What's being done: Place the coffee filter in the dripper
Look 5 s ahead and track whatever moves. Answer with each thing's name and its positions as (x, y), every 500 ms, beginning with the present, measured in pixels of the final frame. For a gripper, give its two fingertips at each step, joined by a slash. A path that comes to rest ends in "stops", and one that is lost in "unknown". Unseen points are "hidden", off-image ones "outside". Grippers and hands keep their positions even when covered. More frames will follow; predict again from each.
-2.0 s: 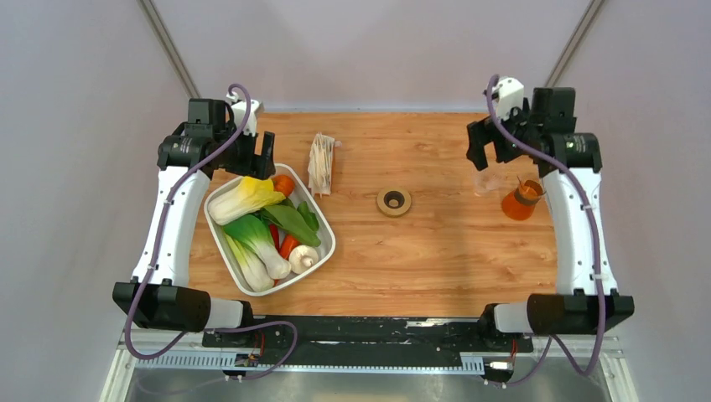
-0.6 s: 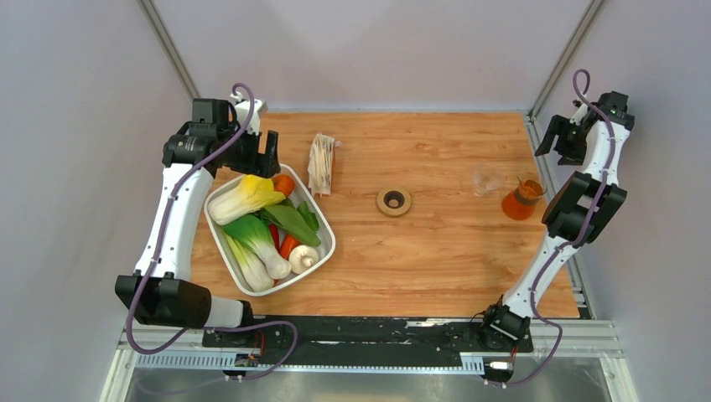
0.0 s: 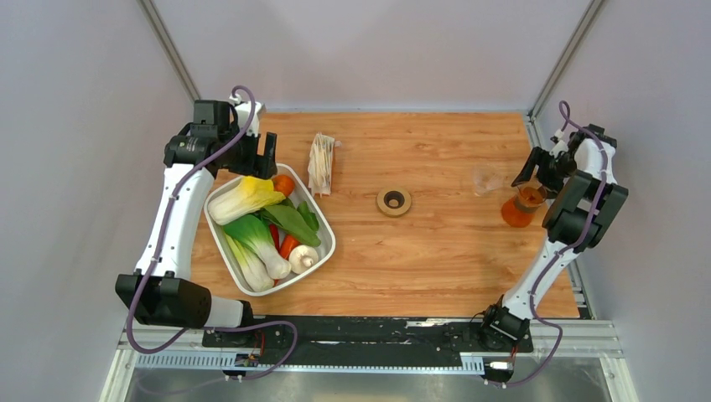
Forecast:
orange glass carafe: (521, 208) (515, 215) (512, 219) (511, 220) (510, 221) (501, 220) (460, 230) (415, 245) (409, 245) (403, 244) (401, 244)
robot's left gripper: (248, 165)/(275, 171) (250, 168)/(277, 173) (255, 162)/(281, 167) (262, 160)/(287, 167) (263, 157)/(288, 165) (270, 156)/(292, 166) (270, 157)/(293, 167) (270, 164)/(292, 174) (270, 166)/(292, 176) (298, 160)/(316, 174) (292, 160)/(312, 175)
robot's right gripper: (515, 185)/(532, 197) (510, 180)/(529, 195) (550, 185)/(581, 179) (534, 233)/(553, 216) (523, 227)/(536, 206) (508, 223)/(513, 202) (467, 234)/(466, 211) (419, 251)/(416, 226) (400, 253)/(398, 221) (400, 201)/(409, 167) (401, 185)/(414, 178)

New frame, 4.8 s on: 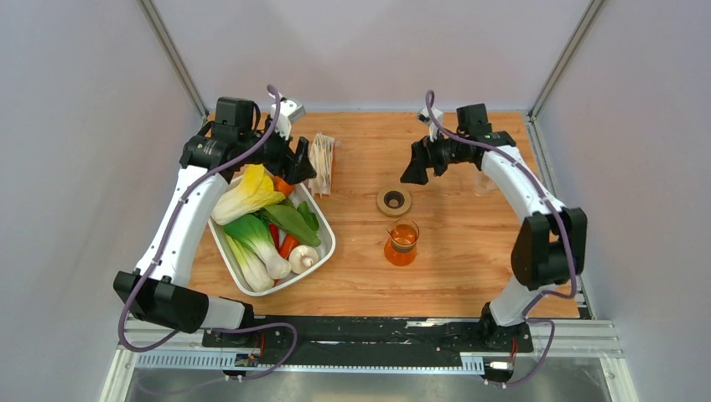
wooden ring holder: (393, 201) (393, 201) (393, 201) (391, 202) (394, 186) (407, 193) (412, 219) (410, 227) stops
robot's left gripper: (297, 158)/(316, 173) (285, 163)/(306, 179) (282, 165)/(303, 182) (282, 171)/(302, 188) (281, 175)/(301, 193) (289, 170)/(308, 188) (307, 172)/(322, 191) stops
robot's right gripper: (401, 180)/(415, 167) (405, 189)/(418, 185) (402, 197)/(409, 197) (402, 196)/(405, 197) (403, 190)/(403, 190) (434, 174)/(434, 174) (428, 225)/(428, 225) (427, 224)/(427, 224) (424, 223)/(424, 223) stops

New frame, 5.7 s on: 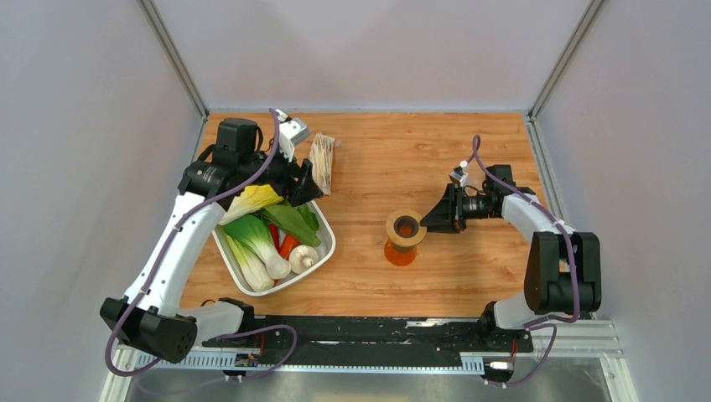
clear glass dripper cone: (487, 181) hidden hidden hidden hidden (487, 181) (483, 181) (459, 182) (435, 182) (409, 208) (408, 218)
robot's left gripper: (306, 175)/(323, 193) (305, 176)/(322, 194) (305, 176)/(322, 194) (305, 176)/(322, 194) (304, 176)/(321, 194) (293, 161)/(315, 179) stops
robot's right gripper: (420, 222)/(423, 227) (432, 206)/(438, 208) (432, 216)/(438, 214) (426, 222)/(431, 220) (433, 211)/(440, 208) (497, 160)/(521, 164) (498, 174)/(511, 177) (499, 178)/(499, 178) (478, 159)/(478, 159) (419, 200)/(419, 200) (417, 206)/(417, 206)

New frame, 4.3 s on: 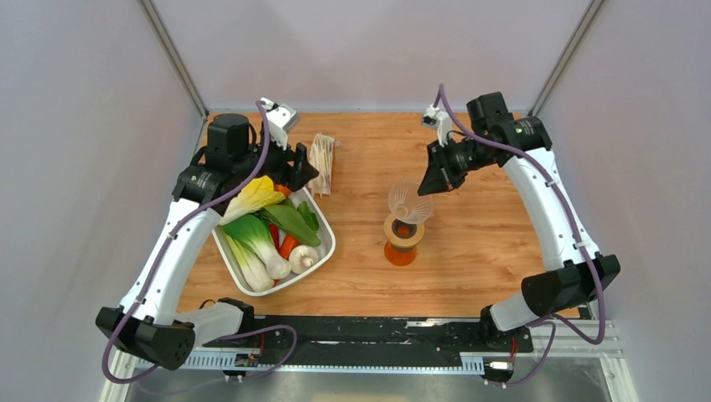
clear glass dripper cone: (410, 203) (408, 218) stops
robot's left gripper: (298, 157)/(318, 172) (295, 161)/(315, 176) (292, 162)/(313, 177) (292, 164)/(313, 178) (294, 165)/(316, 182) (339, 193)/(349, 203) (366, 204)/(374, 209) (380, 214)/(387, 217) (387, 214)/(392, 216) (390, 215)/(395, 217) (391, 212)/(398, 215)
robot's right gripper: (421, 191)/(421, 191) (418, 206)/(418, 206) (417, 207)/(417, 207) (419, 207)/(419, 207) (414, 211)/(424, 204) (435, 201)/(443, 197) (422, 211)/(427, 211) (422, 212)/(427, 212) (423, 213)/(426, 213) stops

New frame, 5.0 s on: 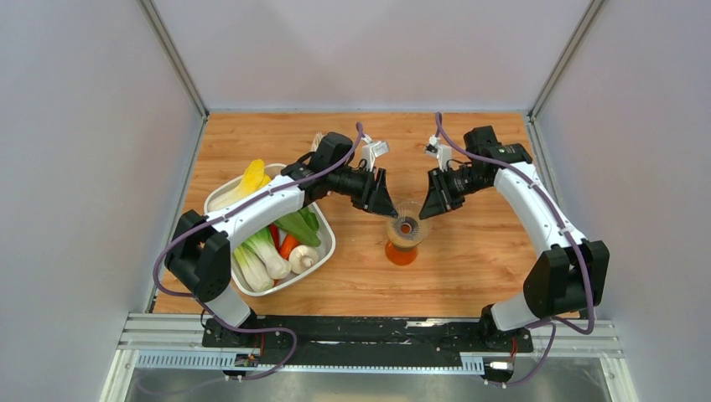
robot's left gripper: (391, 213)/(398, 215) (390, 212)/(396, 215) (384, 211)/(391, 214) (385, 209)/(391, 212) (386, 212)/(393, 215) (387, 209)/(388, 209) stops
robot's right gripper: (420, 217)/(421, 216) (416, 217)/(416, 217) (411, 214)/(411, 214) (414, 211)/(414, 211) (414, 212)/(415, 211) (414, 210)/(414, 210) stops

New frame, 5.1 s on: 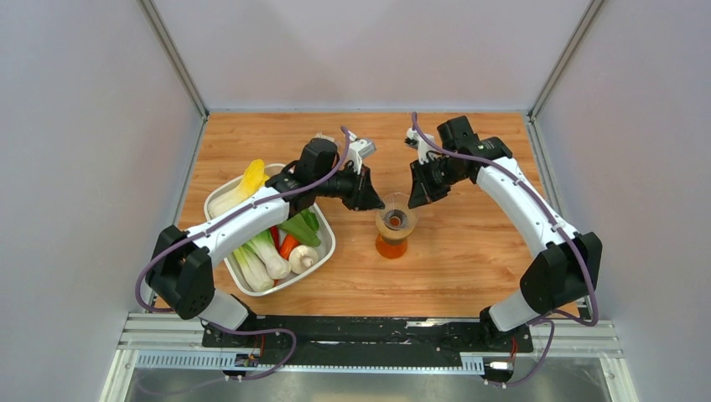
robot's left gripper: (383, 206)/(384, 207) (382, 206)/(383, 207) (381, 206)/(382, 207) (380, 206)/(381, 207) (379, 203)/(380, 204) (378, 202)/(378, 202) (376, 203)/(378, 205) (373, 204)/(379, 208) (374, 201)/(383, 208) (363, 179)/(375, 188) (295, 137)/(305, 139)
robot's right gripper: (409, 207)/(409, 207) (409, 206)/(409, 206) (407, 205)/(407, 205) (406, 203)/(406, 203) (404, 201)/(405, 200) (401, 208)/(403, 206) (400, 210)/(407, 206) (399, 212)/(410, 206) (399, 210)/(413, 203) (407, 180)/(427, 168) (424, 163)/(451, 147)

